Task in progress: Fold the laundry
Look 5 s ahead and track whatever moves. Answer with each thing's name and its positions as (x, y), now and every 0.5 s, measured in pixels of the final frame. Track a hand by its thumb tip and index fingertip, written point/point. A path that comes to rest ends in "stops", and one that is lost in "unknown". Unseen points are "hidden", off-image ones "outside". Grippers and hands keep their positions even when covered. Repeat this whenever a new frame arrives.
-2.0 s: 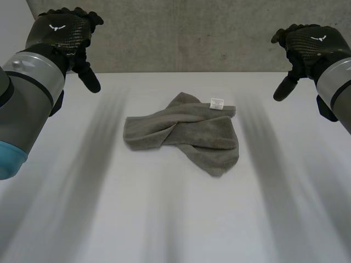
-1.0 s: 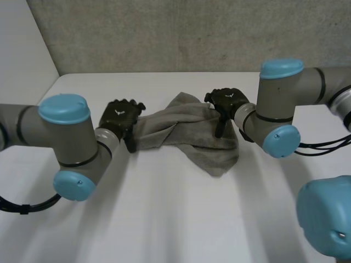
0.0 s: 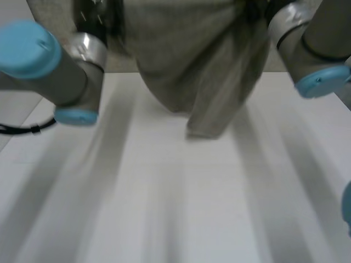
gray towel: (196, 56) (176, 122) (190, 156) (192, 155) (190, 154) (185, 72) (182, 92) (179, 143) (177, 161) stops
left black robot hand: (118, 37)/(121, 21) (106, 112)/(114, 92) (90, 167)/(104, 140) (86, 164)/(101, 136) (88, 159)/(101, 133) (67, 44)/(75, 27) (68, 87)/(80, 58) (77, 178)/(94, 128) (81, 203)/(102, 155) (81, 214)/(102, 172) (84, 213)/(104, 177)
right black robot hand: (253, 20)/(248, 3) (247, 141)/(227, 120) (257, 165)/(234, 121) (253, 194)/(232, 155) (245, 212)/(229, 176) (280, 55)/(270, 38) (283, 79)/(270, 62) (274, 159)/(258, 138) (272, 174)/(258, 153) (273, 176)/(259, 155) (273, 178)/(258, 157)

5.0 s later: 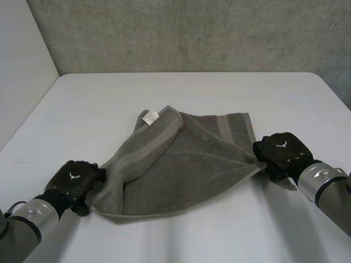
gray towel: (176, 163) (178, 163) (178, 163) (185, 138) (188, 109) (184, 71) (182, 97) (185, 132) (191, 144) (197, 156) (196, 154)
left black robot hand: (84, 213)/(104, 177) (93, 202)/(110, 176) (93, 204)/(109, 178) (51, 137)/(67, 108) (35, 88)/(48, 60) (56, 63)/(64, 44) (75, 113)/(81, 96) (80, 152)/(89, 134) (77, 154)/(89, 133) (75, 155)/(90, 132) (79, 143)/(92, 112)
right black robot hand: (273, 178)/(258, 157) (271, 179)/(257, 159) (271, 179)/(257, 159) (298, 102)/(284, 80) (306, 56)/(292, 34) (286, 55)/(272, 35) (268, 117)/(255, 101) (273, 158)/(259, 144) (294, 158)/(276, 142) (314, 157)/(294, 140) (315, 146)/(296, 121)

